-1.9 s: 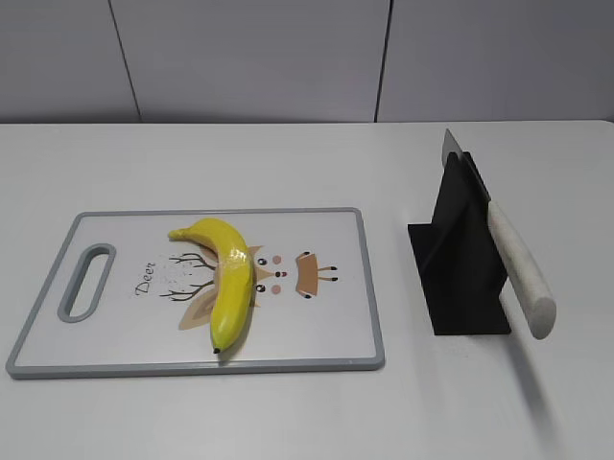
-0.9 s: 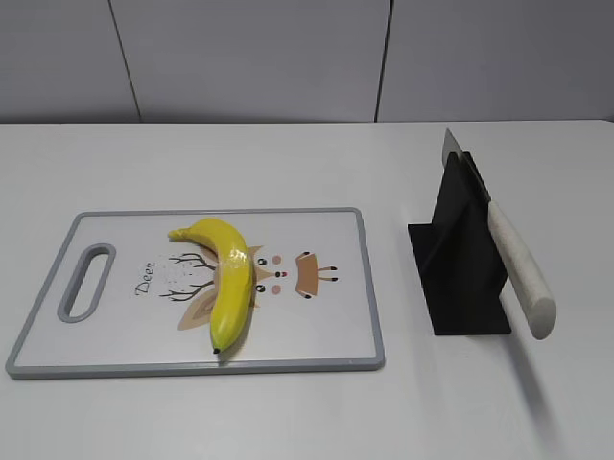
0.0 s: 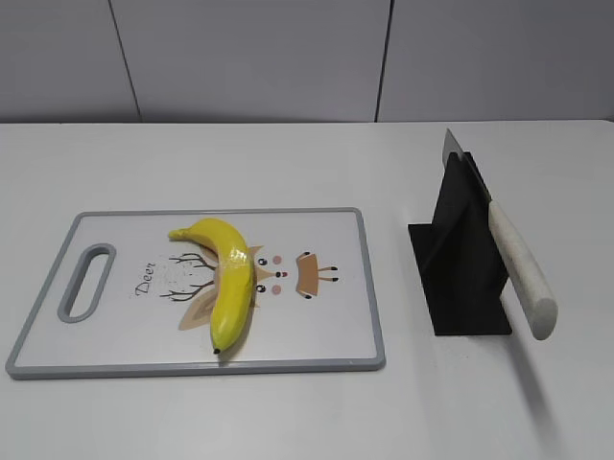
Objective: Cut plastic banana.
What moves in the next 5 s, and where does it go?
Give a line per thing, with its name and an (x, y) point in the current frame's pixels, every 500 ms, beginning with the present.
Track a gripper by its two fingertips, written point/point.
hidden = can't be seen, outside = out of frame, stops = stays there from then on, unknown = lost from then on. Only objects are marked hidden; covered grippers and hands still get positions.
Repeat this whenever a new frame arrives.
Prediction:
white-handled knife: (492, 226) (492, 226) (492, 226) (492, 226) (493, 226) (518, 187) (513, 91) (428, 40) (318, 81) (267, 120) (262, 130)
robot's left gripper: outside outside outside outside outside outside outside outside outside/(3, 66) (133, 100)/(130, 156) (141, 143)/(141, 147)
robot's right gripper: outside (588, 247)/outside (504, 289)/(566, 286) (485, 310)/(529, 311) (500, 317)/(519, 317) (530, 260)/(550, 260) (543, 135)/(563, 134) (491, 65)/(503, 57) (391, 118)/(393, 107) (349, 153)/(347, 141) (343, 145)/(341, 132)

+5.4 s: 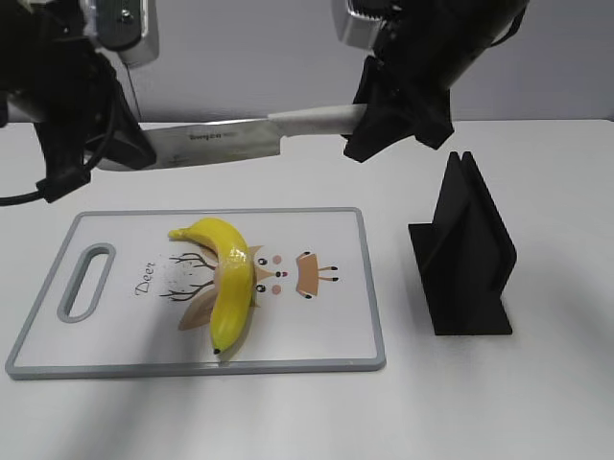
white-handled knife: (263, 134) (265, 156) (268, 177) (264, 140) (279, 143) (311, 112) (362, 73) (465, 83) (523, 143) (526, 160) (511, 184)
robot's left gripper: (148, 161)/(148, 162) (185, 276)/(185, 277) (178, 247)/(178, 248) (145, 153)/(145, 153) (146, 115)/(146, 169) (39, 28)/(83, 67) outside outside outside outside outside
robot's right gripper: (352, 154)/(350, 141) (353, 272)/(352, 261) (353, 243)/(352, 232) (358, 154)/(357, 141) (368, 153)/(367, 141) (381, 131)/(385, 121) (397, 98)/(408, 92) (485, 117)/(503, 116) (548, 183)/(569, 183) (548, 188)/(569, 188) (524, 221)/(543, 220)

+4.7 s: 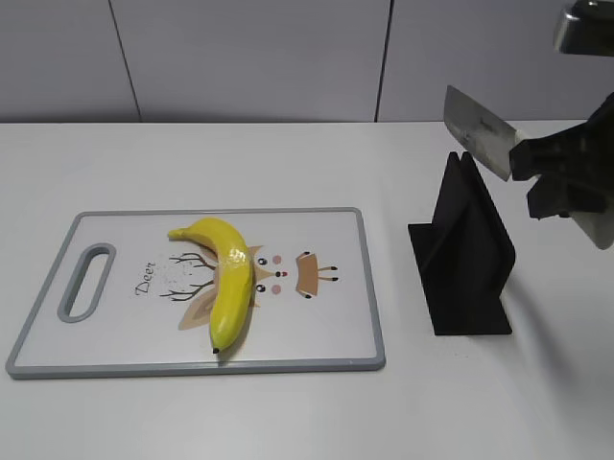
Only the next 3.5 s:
white-handled knife: (524, 163) (504, 195) (489, 216) stops
robot's right gripper: (538, 201)/(558, 201) (514, 232)/(533, 232) (476, 245)/(544, 246) (510, 304)/(584, 284) outside outside outside outside

